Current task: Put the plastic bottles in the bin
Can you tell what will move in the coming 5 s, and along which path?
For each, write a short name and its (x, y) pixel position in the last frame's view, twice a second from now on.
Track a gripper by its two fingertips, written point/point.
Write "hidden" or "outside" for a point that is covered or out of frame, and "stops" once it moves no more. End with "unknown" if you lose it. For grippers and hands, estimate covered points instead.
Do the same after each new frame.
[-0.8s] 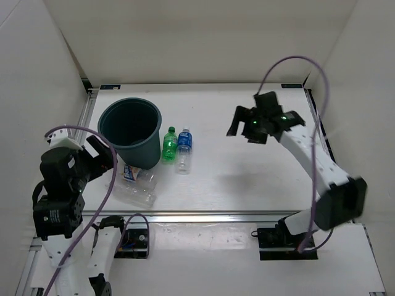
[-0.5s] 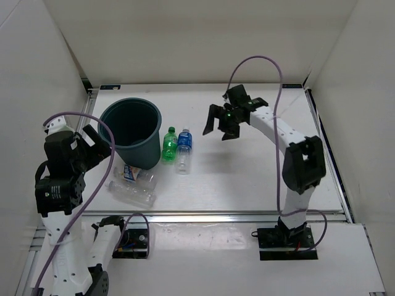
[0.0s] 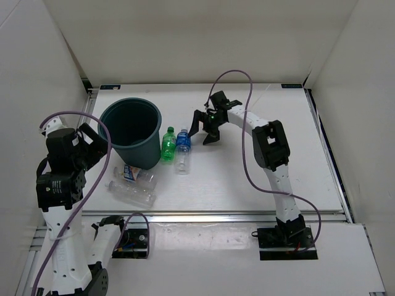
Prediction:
blue-label water bottle: (183, 150) (186, 151) (187, 112) (157, 81) (132, 133) (134, 138) (135, 138) (135, 138) (135, 138) (136, 137) (138, 136)
green bottle: (169, 145) (168, 145) (170, 144) (171, 144) (169, 145) (170, 145) (171, 144) (169, 145) (161, 103) (143, 105) (128, 138)
robot's left gripper: (85, 158)/(105, 142) (84, 161)/(104, 145) (78, 164)/(99, 148) (81, 166)/(103, 151) (75, 164)/(99, 149) (75, 169)/(96, 152) (76, 176)/(96, 157) (76, 182)/(95, 162) (83, 192)/(96, 171) (97, 194)/(109, 174) (116, 198)/(123, 179)
robot's right gripper: (188, 137)/(203, 144) (180, 139)/(192, 145) (189, 138)/(198, 142) (153, 64)/(163, 65) (148, 92)/(165, 93) (179, 114)/(191, 120) (175, 134)/(185, 142) (166, 141)/(173, 146) (186, 119)/(194, 123) (133, 97)/(147, 94) (176, 88)/(193, 85)

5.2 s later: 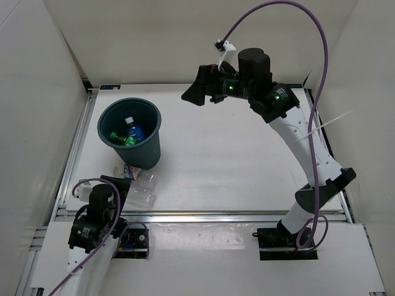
clear unlabelled bottle: (131, 194) (131, 194) (127, 190) (122, 171) (122, 139) (134, 118) stops
robot's left gripper: (123, 198)/(129, 179) (130, 201)/(137, 183) (135, 204)/(139, 192) (113, 169)/(114, 154) (102, 118)/(112, 105) (92, 151)/(106, 131) (130, 190)/(134, 171) (135, 192)/(138, 174) (133, 187)/(136, 169) (130, 181)/(131, 171) (128, 184)/(128, 172)
robot's right gripper: (183, 96)/(200, 91) (192, 108)/(210, 105) (203, 111)/(220, 111) (204, 114)/(220, 115) (205, 115)/(222, 116) (219, 116)/(235, 118) (219, 118)/(236, 121) (221, 122)/(237, 124) stops

